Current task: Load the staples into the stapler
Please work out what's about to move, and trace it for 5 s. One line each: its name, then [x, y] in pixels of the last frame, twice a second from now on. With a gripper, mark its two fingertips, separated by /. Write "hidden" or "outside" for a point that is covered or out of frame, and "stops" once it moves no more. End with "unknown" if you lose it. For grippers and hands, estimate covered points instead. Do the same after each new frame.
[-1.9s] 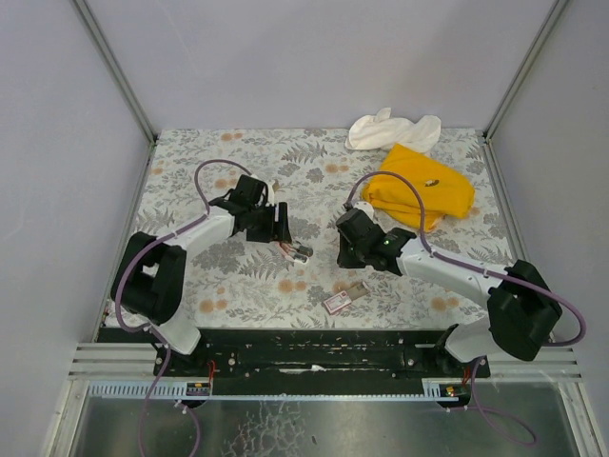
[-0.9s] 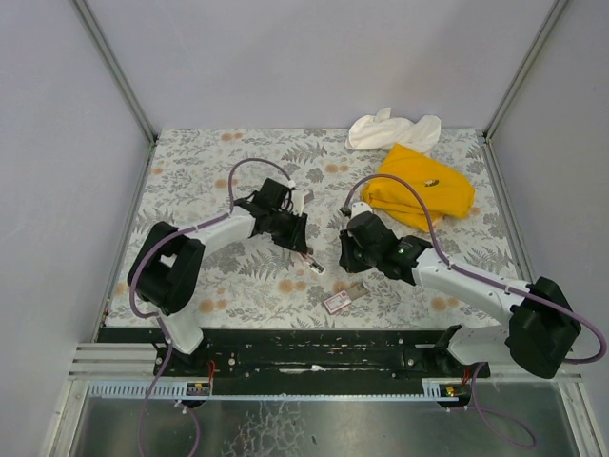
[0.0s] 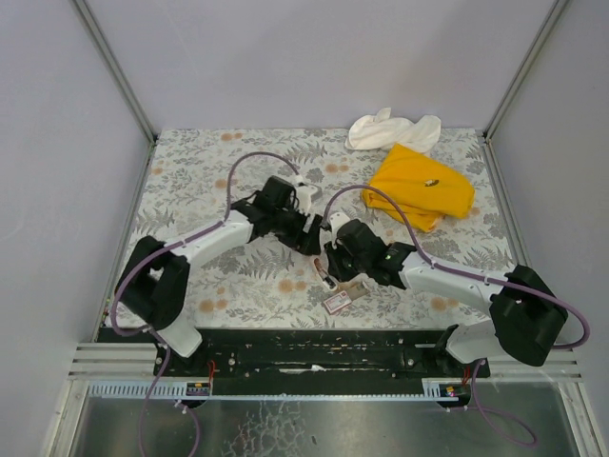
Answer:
robot's left gripper: [302, 240]/[320, 250] [256, 205]/[281, 205] [249, 204]/[275, 203] stops

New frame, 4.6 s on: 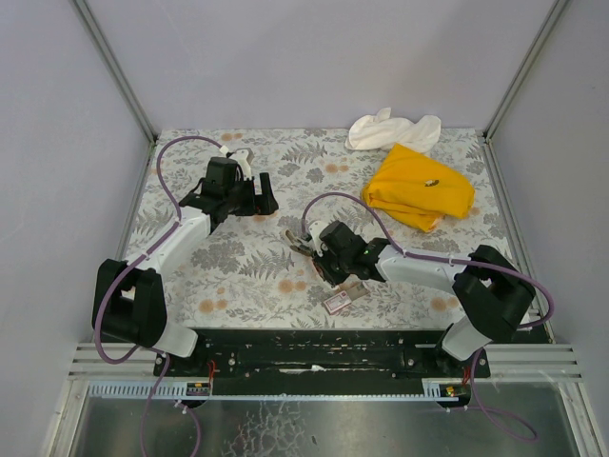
robot's right gripper: [326, 276]/[329, 274] [326, 276]/[329, 274] [326, 278]/[329, 275] [327, 278]/[329, 275] [325, 279]/[330, 274] [327, 276]/[334, 270] [329, 276]/[337, 271] [328, 275]/[336, 270] [331, 278]/[339, 273] [336, 273]/[346, 268] [355, 288]/[363, 284]

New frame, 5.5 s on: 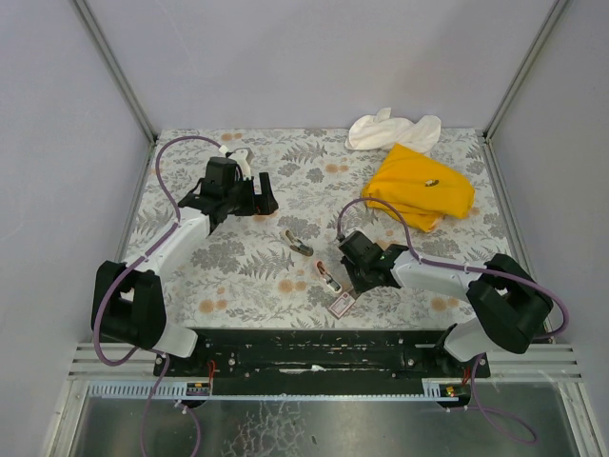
robot's left gripper: [250, 205]/[276, 204] [250, 205]/[276, 204] [251, 203]/[277, 203] [257, 206]/[284, 206] [301, 220]/[327, 224] [338, 254]/[360, 254] [340, 261]/[356, 260] [340, 264]/[351, 264] stops
robot's right gripper: [357, 286]/[360, 285] [354, 280]/[357, 279] [351, 270]/[354, 269] [346, 268]/[350, 267] [350, 262]/[366, 261] [390, 252]/[410, 257] [393, 253]/[413, 258] stops

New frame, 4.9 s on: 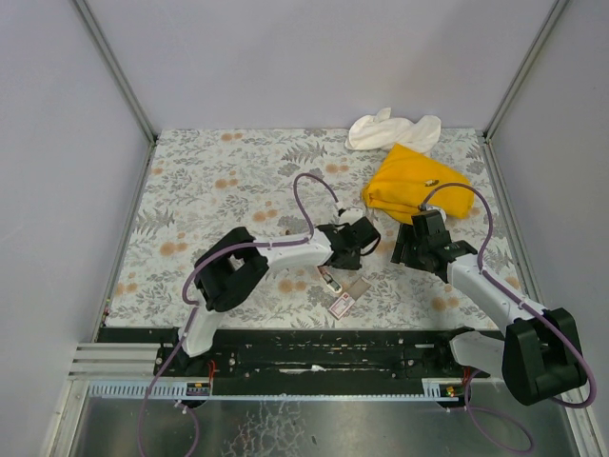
robot's left gripper: [344, 263]/[350, 263] [342, 264]/[349, 264] [342, 264]/[348, 265] [342, 265]/[349, 266] [343, 265]/[347, 266] [341, 269]/[344, 269] [349, 246]/[352, 246] [347, 237]/[348, 237] stops
robot's right gripper: [394, 257]/[414, 262] [394, 258]/[414, 263] [394, 257]/[414, 262] [394, 257]/[414, 262] [394, 257]/[414, 262] [393, 256]/[413, 261] [377, 239]/[398, 241] [356, 233]/[362, 233] [354, 232]/[353, 231] stops

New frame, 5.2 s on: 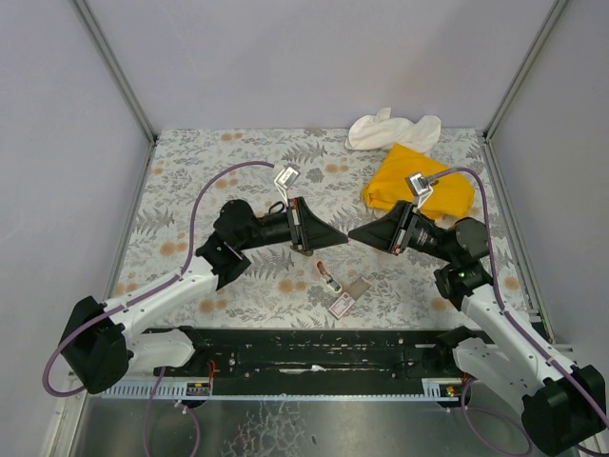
robot's left gripper: [349, 235]/[349, 235] [329, 224]/[333, 223] [285, 223]/[303, 218] [270, 220]/[289, 214] [277, 188]/[292, 185] [274, 182]/[288, 181] [274, 179]/[284, 178] [276, 176]/[281, 176] [278, 180]/[281, 180] [319, 212]/[321, 212] [338, 237]/[345, 239]
robot's right gripper: [349, 233]/[349, 232] [345, 237]/[345, 236] [345, 242]/[349, 242] [349, 244]/[364, 242] [356, 240]/[372, 239] [356, 244]/[372, 244] [357, 247]/[373, 247] [357, 249]/[374, 250] [358, 249]/[374, 250] [359, 253]/[375, 254] [360, 253]/[376, 254]

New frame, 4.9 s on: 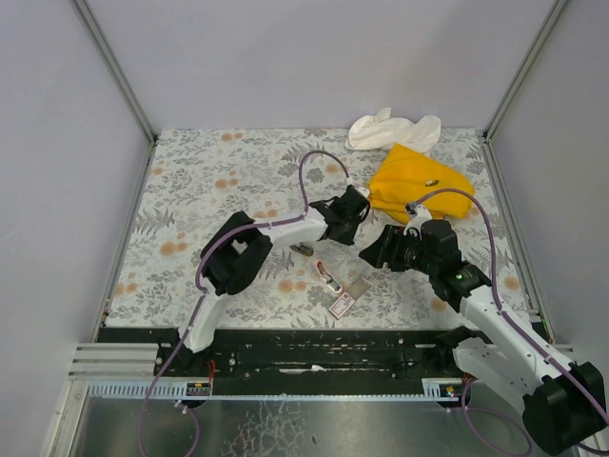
robot's left gripper: [341, 235]/[345, 237] [335, 239]/[343, 242] [337, 237]/[346, 241] [340, 238]/[343, 239] [333, 248]/[335, 249] [324, 239]/[326, 239] [332, 235]/[333, 235] stops
robot's right gripper: [360, 253]/[376, 254] [360, 253]/[376, 254] [360, 253]/[376, 254] [361, 252]/[377, 254] [362, 253]/[378, 254] [354, 246]/[368, 248] [342, 234]/[345, 233] [336, 232]/[335, 231] stops

